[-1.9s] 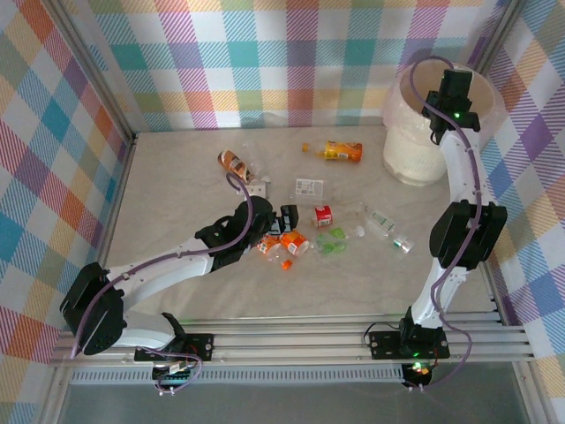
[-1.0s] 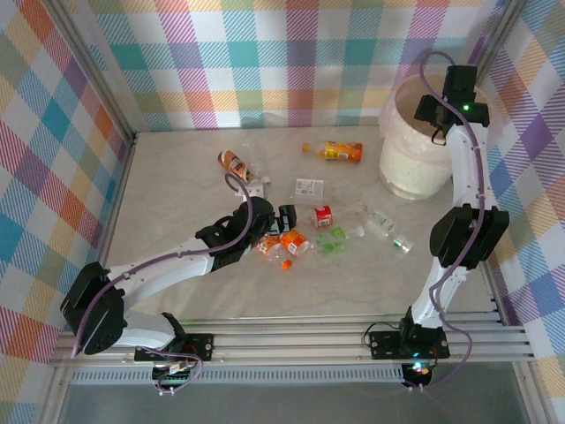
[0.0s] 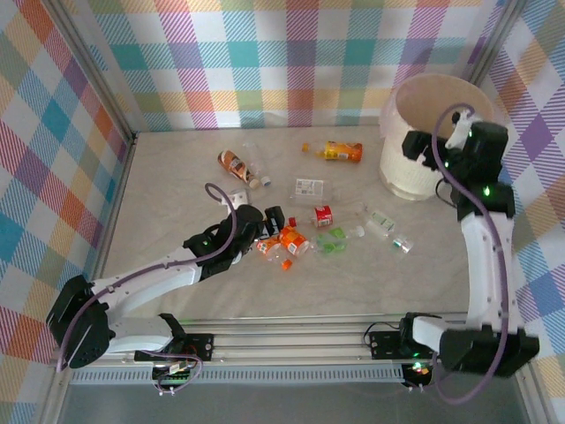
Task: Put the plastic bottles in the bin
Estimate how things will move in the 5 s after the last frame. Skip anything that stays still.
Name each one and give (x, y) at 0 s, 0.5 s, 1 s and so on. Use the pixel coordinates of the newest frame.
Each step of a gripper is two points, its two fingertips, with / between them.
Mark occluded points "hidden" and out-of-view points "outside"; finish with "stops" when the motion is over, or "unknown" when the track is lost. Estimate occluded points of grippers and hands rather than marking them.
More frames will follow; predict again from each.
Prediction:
clear bottle with pale label: (385, 227) (385, 227) (385, 227) (385, 227) (386, 227) (387, 228) (390, 223) (387, 192) (382, 154) (395, 121) (435, 94)
robot's left gripper: (245, 219)/(275, 211) (241, 223)/(268, 208) (235, 229)/(261, 212) (232, 234)/(258, 217) (231, 236)/(256, 218) (235, 234)/(261, 217) (247, 224)/(274, 210) (285, 206)/(311, 203) (292, 203)/(316, 203) (273, 203)/(297, 203) (256, 208)/(280, 206)
robot's right gripper: (413, 136)/(446, 146) (375, 196)/(393, 212) (373, 215)/(397, 226) (364, 215)/(388, 211) (367, 229)/(389, 222) (368, 230)/(389, 224) (374, 220)/(390, 216) (366, 202)/(382, 198) (360, 162)/(374, 163) (380, 92)/(392, 99) (443, 65)/(448, 81)

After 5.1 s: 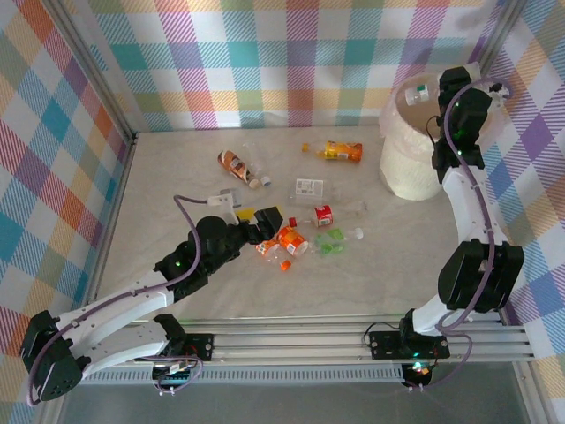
white bin with plastic liner: (434, 136) (434, 136) (434, 136) (435, 139) (437, 153) (434, 169) (436, 183) (436, 183) (437, 190) stops
robot's left gripper: (253, 210)/(278, 207) (252, 211)/(277, 208) (252, 211)/(276, 208) (250, 213)/(275, 208) (239, 220)/(265, 211) (225, 230)/(252, 215) (228, 237)/(256, 222) (242, 253)/(271, 241) (244, 252)/(272, 239) (253, 260)/(282, 247) (260, 266)/(286, 255)
robot's right gripper: (454, 70)/(456, 87) (462, 91)/(455, 109) (468, 98)/(454, 121) (467, 97)/(447, 128) (463, 109)/(449, 143) (422, 117)/(432, 146) (368, 166)/(386, 180) (365, 167)/(386, 174) (372, 138)/(398, 147) (376, 135)/(402, 137) (353, 217)/(370, 209)

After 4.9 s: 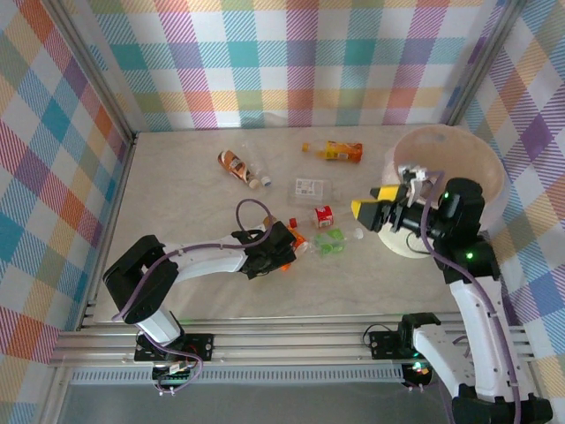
white bin with plastic liner: (439, 190) (440, 183) (441, 175) (441, 165) stops
clear bottle with orange cap and label: (270, 248) (268, 249) (266, 250) (261, 237) (261, 221) (288, 202) (317, 196) (327, 197) (331, 195) (360, 152) (418, 126)
orange-label bottle with gold cap: (290, 238) (290, 238) (290, 238) (286, 238) (282, 238) (278, 238) (277, 238) (280, 238) (283, 238) stops
robot's left gripper: (259, 266)/(286, 255) (261, 265)/(283, 256) (261, 265)/(278, 258) (258, 259)/(272, 253) (249, 243)/(260, 241) (282, 222)/(289, 224) (309, 213)/(317, 218) (315, 215)/(323, 220) (309, 211)/(330, 223) (279, 214)/(308, 221) (244, 230)/(274, 224)
robot's right gripper: (354, 202)/(371, 191) (373, 237)/(400, 247) (389, 223)/(419, 236) (384, 197)/(414, 209) (357, 199)/(377, 205) (329, 178)/(340, 184) (323, 179)/(335, 193) (324, 179)/(334, 190) (329, 179)/(339, 186) (352, 138)/(369, 141) (405, 85)/(431, 87)

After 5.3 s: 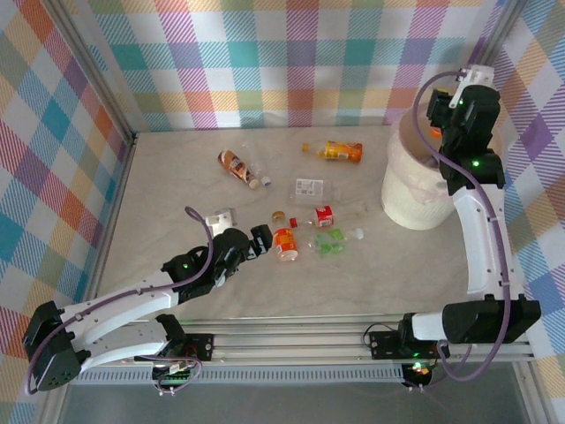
orange-label bottle with gold cap: (284, 238) (284, 238) (284, 238) (284, 238) (284, 238) (284, 238) (284, 237) (285, 234) (286, 231) (301, 216) (315, 201)
robot's left gripper: (234, 237)/(264, 229) (233, 240)/(262, 231) (234, 242)/(264, 233) (241, 244)/(270, 234) (246, 244)/(275, 234) (266, 245)/(295, 236) (269, 255)/(295, 252) (271, 255)/(288, 254) (276, 250)/(292, 249) (292, 230)/(307, 231) (312, 204)/(325, 210)
robot's right gripper: (443, 92)/(469, 96) (464, 119)/(489, 120) (464, 121)/(502, 122) (442, 121)/(484, 130) (383, 154)/(405, 157) (356, 175)/(374, 176) (358, 176)/(377, 175) (354, 176)/(372, 178) (352, 176)/(369, 177) (338, 174)/(352, 175) (327, 168)/(339, 175)

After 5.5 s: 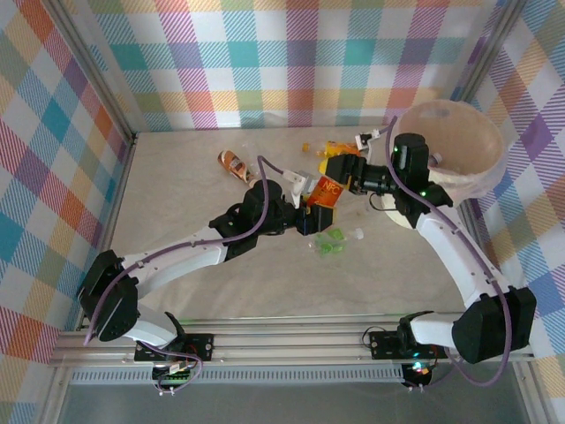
orange-label bottle with gold cap: (330, 186) (329, 185) (332, 178) (368, 153) (415, 129) (457, 121) (454, 128) (436, 146) (418, 152) stops
robot's left gripper: (322, 203)/(335, 210) (321, 203)/(334, 210) (307, 205)/(329, 217) (267, 205)/(294, 212) (241, 216)/(269, 216) (230, 219)/(259, 216) (229, 222)/(257, 218) (229, 223)/(257, 218) (229, 224)/(257, 218) (223, 231)/(251, 222) (215, 244)/(242, 229)
robot's right gripper: (318, 168)/(328, 176) (318, 170)/(324, 175) (322, 160)/(331, 164) (357, 134)/(371, 138) (419, 106)/(433, 115) (466, 100)/(478, 113) (465, 109)/(470, 129) (476, 105)/(485, 135) (464, 107)/(485, 133) (383, 158)/(410, 151) (321, 237)/(329, 211)

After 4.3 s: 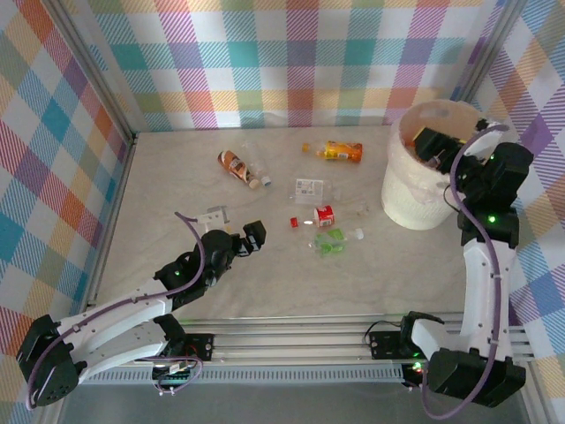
clear bottle with bright green label: (335, 240) (335, 240) (335, 240) (335, 240) (345, 245) (349, 240) (343, 218) (342, 184) (387, 141) (434, 131) (458, 139)
robot's left gripper: (228, 228)/(257, 222) (215, 240)/(241, 225) (217, 244)/(244, 228) (217, 243)/(243, 227) (217, 243)/(243, 227) (216, 243)/(242, 226) (217, 238)/(244, 223) (224, 236)/(252, 222) (232, 234)/(260, 221) (237, 232)/(264, 219) (238, 232)/(266, 219)
robot's right gripper: (422, 129)/(449, 139) (334, 212)/(349, 189) (318, 263)/(322, 236) (330, 259)/(327, 230) (334, 262)/(328, 239) (334, 255)/(329, 238) (315, 221)/(315, 202) (313, 179)/(323, 161) (377, 111)/(393, 109) (442, 94)/(462, 98) (470, 104)/(493, 113)

